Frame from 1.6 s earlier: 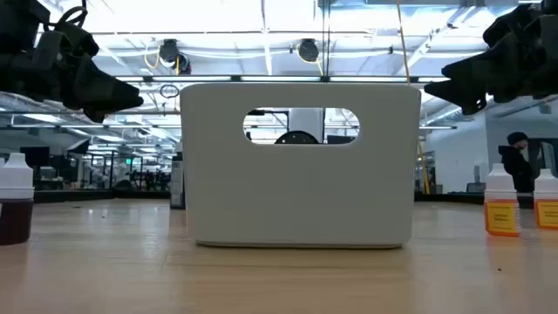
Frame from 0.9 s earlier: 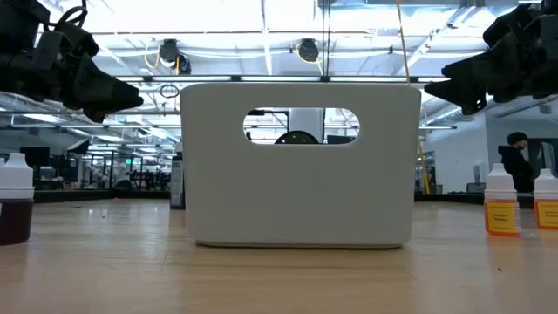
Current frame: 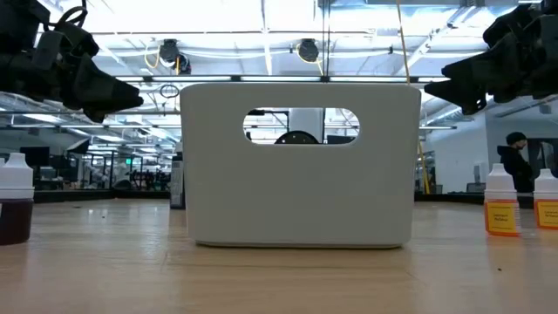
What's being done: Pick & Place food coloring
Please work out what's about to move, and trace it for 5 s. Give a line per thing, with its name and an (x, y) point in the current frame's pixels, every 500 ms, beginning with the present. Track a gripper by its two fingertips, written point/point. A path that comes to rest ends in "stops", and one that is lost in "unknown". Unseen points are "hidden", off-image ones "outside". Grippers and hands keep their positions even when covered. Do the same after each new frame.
robot's right gripper: (440, 76)/(427, 88) (440, 76)/(427, 88) (439, 46)/(425, 67) (433, 56)/(424, 78) outside/(434, 32) (478, 82)/(478, 96) (514, 135)/(516, 139) (532, 178)/(534, 181) (531, 178)/(534, 181) (531, 189)/(535, 191) (531, 188)/(534, 191)

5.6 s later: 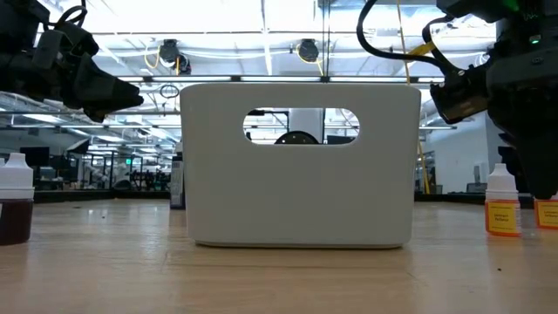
yellow food coloring bottle: (548, 200) (456, 118) (313, 2) (283, 118) hidden hidden hidden hidden hidden hidden hidden
robot's right gripper: (532, 189)/(533, 191) (433, 86)/(433, 89) (312, 7)/(312, 11) (291, 123)/(290, 124) (254, 157)/(254, 158) (263, 191)/(262, 190) (264, 202)/(263, 198) (275, 134)/(276, 137) (439, 37)/(433, 49) (514, 139)/(496, 134) (507, 158)/(485, 153)

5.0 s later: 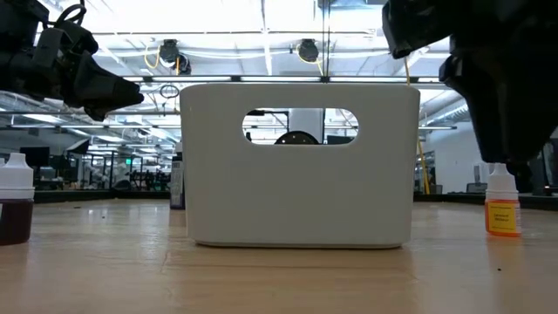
yellow food coloring bottle: (502, 201) (502, 201) (502, 201) (501, 201) (500, 201) (500, 201) (501, 201) (463, 151) (367, 25) hidden hidden
robot's right gripper: (507, 158)/(485, 153) (504, 185)/(483, 177) (504, 190)/(484, 181) (500, 188)/(485, 182) (497, 188)/(485, 183) (505, 203)/(490, 195) (502, 199)/(487, 193) (495, 191)/(490, 190) (386, 27)/(385, 33) (303, 10)/(303, 14) (299, 129)/(298, 130)

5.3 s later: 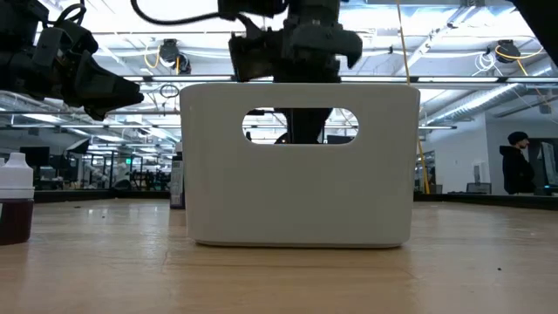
white plastic bin: (299, 166) (299, 166) (297, 166) (286, 167) stops
robot's right gripper: (307, 158)/(305, 159) (297, 176)/(296, 177) (307, 191)/(305, 191) (305, 188)/(299, 188) (328, 109)/(325, 121) (515, 69)/(506, 79) outside outside outside outside outside

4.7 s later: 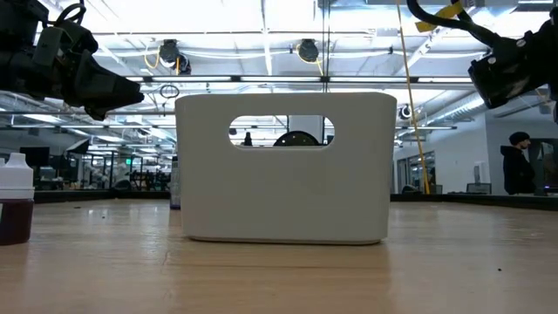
dark food coloring bottle: hidden hidden hidden hidden hidden (296, 0) (287, 60) hidden hidden hidden hidden
robot's right gripper: outside outside outside outside (522, 131)/(519, 134) outside (295, 57)/(294, 60) (297, 161)/(296, 161) (300, 193)/(298, 193) (306, 202)/(300, 198) (312, 153)/(307, 155)

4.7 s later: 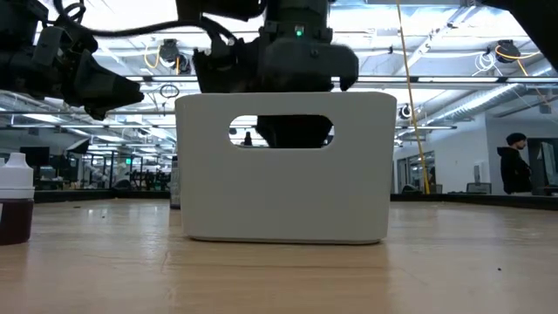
robot's right gripper: (306, 197)/(300, 194) (354, 100)/(349, 109) outside/(543, 91) outside outside outside outside outside outside outside outside

